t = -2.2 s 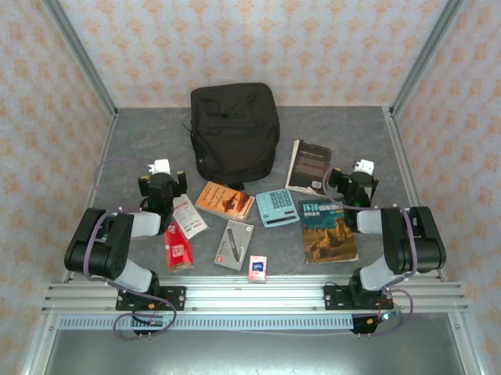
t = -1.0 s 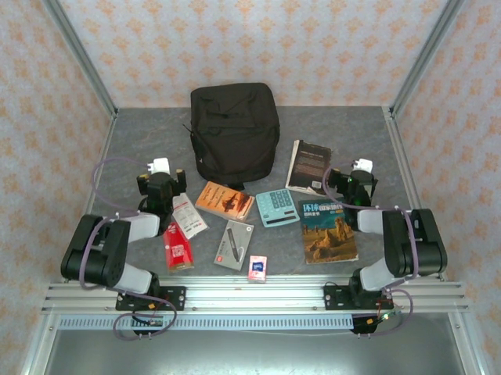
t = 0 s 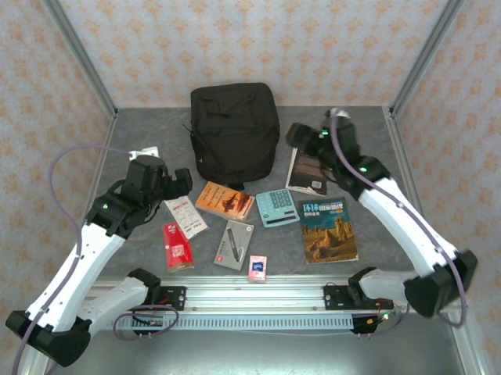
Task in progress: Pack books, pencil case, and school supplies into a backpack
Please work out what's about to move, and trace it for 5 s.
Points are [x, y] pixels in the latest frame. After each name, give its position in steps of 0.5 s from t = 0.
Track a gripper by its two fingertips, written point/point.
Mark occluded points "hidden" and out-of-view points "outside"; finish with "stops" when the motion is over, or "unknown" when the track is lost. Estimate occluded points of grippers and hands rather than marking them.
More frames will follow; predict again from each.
black backpack: [234, 133] [234, 133] [233, 133] [233, 128] [245, 139] [256, 151] [265, 159] stops
robot's left gripper: [152, 180]/[184, 176] [141, 192]/[173, 183] [141, 194]/[172, 183] [139, 195]/[171, 184] [139, 195]/[170, 184] [140, 195]/[171, 184] [144, 195]/[174, 185] [143, 196]/[174, 185] [144, 196]/[175, 186] [144, 196]/[175, 186] [170, 192]/[197, 179]
robot's right gripper: [309, 124]/[337, 136] [266, 153]/[280, 167] [253, 161]/[254, 163] [255, 147]/[255, 147] [278, 139]/[278, 139] [315, 166]/[316, 166] [298, 153]/[312, 154] [251, 176]/[260, 173] [253, 178]/[261, 176] [256, 183]/[256, 183] [252, 180]/[252, 180]

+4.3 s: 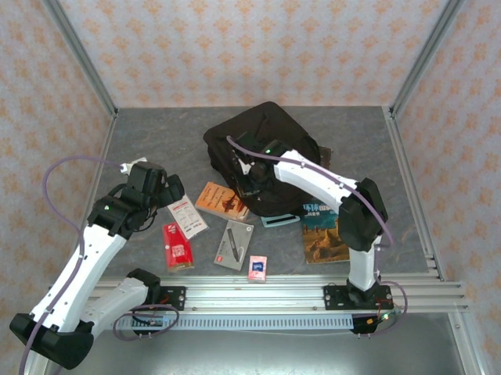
black backpack: [265, 159] [263, 160] [261, 160] [261, 160] [263, 156] [261, 152] [256, 141] [253, 138] stops
robot's left gripper: [144, 196]/[175, 186] [155, 197]/[184, 185] [187, 188]/[211, 173] [207, 177]/[225, 163] [225, 159]/[225, 159] [221, 148]/[221, 148] [216, 137]/[216, 137] [193, 140]/[201, 135] [191, 159]/[199, 153] [193, 156]/[201, 149] [195, 156]/[202, 150]
robot's right gripper: [254, 183]/[258, 181] [255, 179]/[255, 179] [251, 184]/[251, 184] [249, 181]/[249, 181] [248, 182]/[248, 182] [255, 183]/[255, 183] [266, 177]/[266, 177] [259, 165]/[263, 164] [255, 162]/[276, 160] [245, 166]/[258, 163] [243, 164]/[252, 163]

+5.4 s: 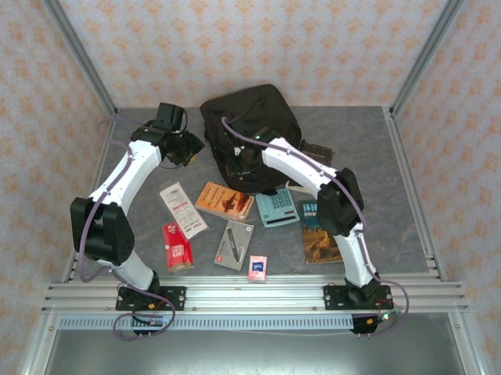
robot's left gripper: [195, 156]/[202, 149] [195, 156]/[202, 150] [212, 164]/[220, 157] [223, 171]/[231, 163] [228, 168]/[228, 168] [220, 163]/[220, 163] [214, 153]/[216, 152] [194, 149]/[212, 137] [206, 169]/[223, 154] [210, 173]/[227, 159] [212, 175]/[227, 162]
robot's right gripper: [243, 163]/[252, 161] [247, 166]/[247, 166] [252, 159]/[252, 159] [245, 160]/[245, 160] [250, 165]/[250, 165] [272, 165]/[272, 165] [279, 156]/[279, 156] [272, 158]/[272, 158] [263, 158]/[263, 158] [258, 160]/[258, 160] [257, 159]/[257, 159]

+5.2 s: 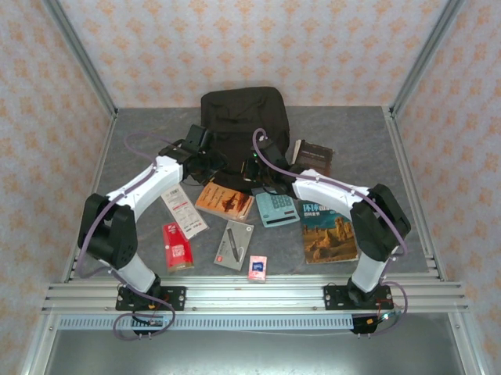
black backpack: [244, 138] [243, 137] [239, 135] [235, 134] [234, 133] [239, 134] [243, 134] stops
robot's left gripper: [214, 176]/[226, 165] [217, 172]/[217, 172] [206, 166]/[206, 166] [199, 149]/[199, 149] [191, 151]/[191, 151] [190, 154]/[190, 154] [219, 154]/[219, 154] [206, 155]/[230, 139] [180, 150]/[192, 125] [188, 147]/[205, 124] [184, 146]/[204, 124]
robot's right gripper: [256, 160]/[256, 160] [259, 159]/[259, 159] [275, 153]/[275, 153] [281, 139]/[281, 139] [290, 134]/[290, 134] [290, 122]/[290, 122] [296, 119]/[312, 124] [315, 113]/[333, 122] [303, 128]/[321, 135] [298, 130]/[314, 137] [303, 136]/[320, 142]

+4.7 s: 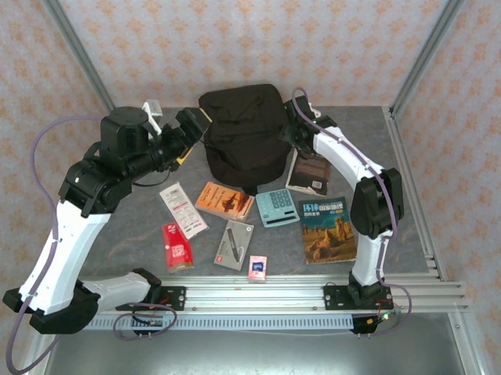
robot's left gripper: [190, 146]/[208, 123] [188, 155]/[210, 138] [199, 170]/[222, 157] [204, 164]/[227, 153] [199, 156]/[218, 150] [200, 135]/[222, 129] [250, 125]/[271, 132] [242, 130]/[263, 145] [253, 136]/[253, 136] [229, 112]/[229, 112] [238, 116]/[238, 116]
robot's right gripper: [300, 130]/[317, 137] [302, 139]/[319, 145] [275, 154]/[291, 160] [277, 161]/[277, 161] [283, 161]/[283, 161] [283, 164]/[283, 164] [294, 166]/[294, 166] [294, 167]/[294, 167] [294, 164]/[294, 164] [305, 154]/[306, 154] [289, 135]/[295, 137]

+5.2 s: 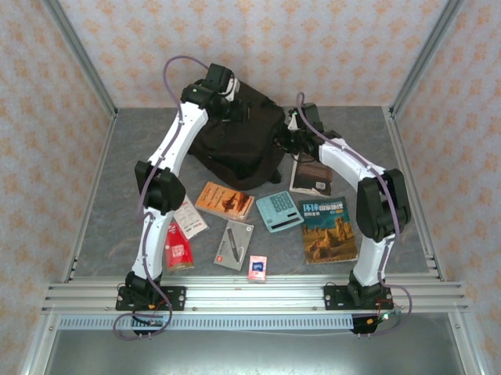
black backpack: [236, 134] [231, 134] [225, 134] [224, 135] [224, 135] [224, 136] [224, 137] [224, 136] [228, 136] [232, 136] [233, 137]
robot's left gripper: [235, 117]/[246, 117] [225, 118]/[247, 121] [241, 138]/[261, 148] [247, 140]/[250, 142] [245, 128]/[246, 129] [237, 140]/[253, 149] [236, 132]/[256, 143] [246, 141]/[251, 144] [238, 109]/[238, 110] [244, 116]/[245, 116] [245, 116]/[245, 116]
robot's right gripper: [278, 132]/[283, 135] [269, 130]/[273, 135] [267, 127]/[271, 132] [267, 127]/[270, 131] [279, 126]/[284, 131] [272, 126]/[274, 130] [270, 121]/[273, 125] [269, 122]/[271, 126] [301, 130]/[310, 138] [301, 196]/[311, 212] [301, 204]/[306, 217]

